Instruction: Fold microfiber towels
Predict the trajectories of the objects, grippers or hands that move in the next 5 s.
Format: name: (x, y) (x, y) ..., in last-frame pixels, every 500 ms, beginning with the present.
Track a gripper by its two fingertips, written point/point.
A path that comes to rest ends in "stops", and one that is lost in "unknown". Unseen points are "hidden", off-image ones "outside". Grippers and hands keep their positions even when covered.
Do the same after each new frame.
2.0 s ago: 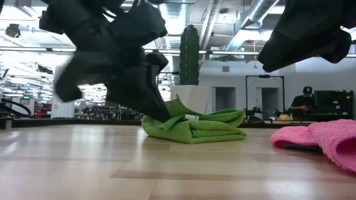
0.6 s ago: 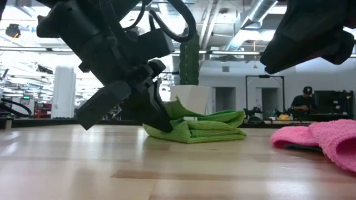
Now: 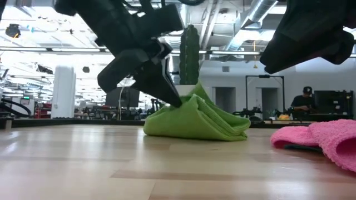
green microfiber towel: (196, 119) (194, 120) (194, 121) (194, 121) (195, 121) (195, 124) (195, 129) (196, 129) (196, 129) stops
robot's left gripper: (179, 104)/(179, 105) (171, 110)/(171, 110) (173, 108)/(170, 112) (180, 96)/(180, 96) (193, 89)/(193, 89) (191, 80)/(191, 81) (176, 75)/(179, 72) (164, 109)/(165, 108) (162, 123)/(162, 122) (161, 124)/(161, 124) (166, 86)/(166, 85)
robot's right gripper: (264, 62)/(269, 71) (264, 62)/(269, 71) (264, 62)/(269, 71) (264, 62)/(269, 71) (264, 62)/(269, 70) (256, 63)/(263, 74) (208, 76)/(219, 82) (226, 122)/(235, 127) (202, 67)/(207, 76) (185, 135)/(190, 138) (188, 69)/(192, 74)

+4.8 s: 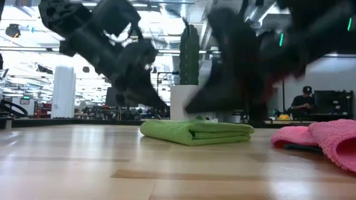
green microfiber towel: (196, 132) (196, 132) (195, 132) (194, 132) (194, 132) (194, 132) (194, 132) (191, 119) (178, 97) (120, 62) (60, 42)
robot's left gripper: (165, 106)/(166, 105) (173, 96)/(174, 96) (165, 132)/(165, 132) (164, 70)/(165, 67) (155, 104)/(163, 92) (147, 135)/(159, 123) (146, 141)/(154, 134) (155, 135)/(155, 134) (146, 86)/(146, 86) outside outside
robot's right gripper: (183, 111)/(187, 115) (195, 98)/(200, 99) (193, 123)/(198, 124) (216, 78)/(227, 91) (238, 110)/(257, 120) (235, 113)/(254, 121) (225, 142)/(244, 144) (227, 146)/(230, 146) (206, 92)/(208, 93) outside outside

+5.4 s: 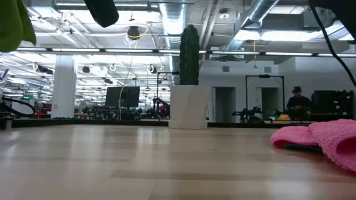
green microfiber towel: (12, 25) (3, 59) (2, 57) hidden hidden hidden hidden hidden hidden hidden hidden
robot's right gripper: outside outside/(12, 2) outside outside outside outside/(92, 3) outside/(104, 9) outside/(104, 9) outside/(104, 9) outside/(109, 13) outside/(111, 14)

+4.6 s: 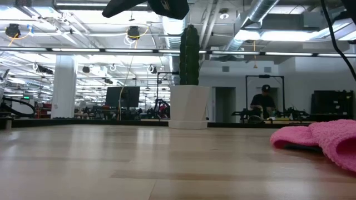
green microfiber towel: hidden hidden hidden hidden hidden hidden hidden hidden (3, 94) (4, 103) (4, 103)
clear plastic bin: (2, 86) (2, 86) hidden hidden hidden (4, 88) (7, 86) (12, 83) (17, 79) stops
robot's right gripper: outside/(109, 13) outside/(111, 14) outside/(111, 14) outside/(93, 2) outside outside outside outside outside outside outside

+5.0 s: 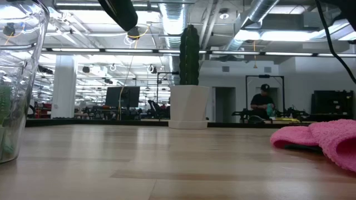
green microfiber towel: (4, 103) (4, 103) hidden hidden hidden (8, 47) (5, 59) (5, 59) hidden hidden hidden
clear plastic bin: (17, 79) (17, 79) (14, 79) (14, 79) (14, 79) (14, 79) (14, 79) (14, 79) (13, 78) (7, 73) (7, 73)
robot's right gripper: outside outside outside/(14, 1) (13, 1)/(20, 6) outside/(19, 4) (18, 3)/(24, 8) outside outside outside outside outside

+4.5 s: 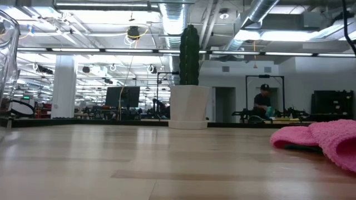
pink microfiber towel: (325, 141) (325, 141) (325, 141) (325, 141) (325, 141) (322, 144) (289, 100) (266, 92) (250, 96) (243, 102) (237, 108)
robot's left gripper: outside outside outside outside outside outside outside (178, 18)/outside (179, 49)/(187, 27) (187, 31)/(187, 30) (175, 65)/(175, 65)
robot's right gripper: outside outside outside outside outside outside/(355, 132) (268, 11)/(268, 13) (201, 5)/(201, 5) (193, 1)/(193, 2) (195, 3)/(196, 6) (209, 59)/(224, 81)

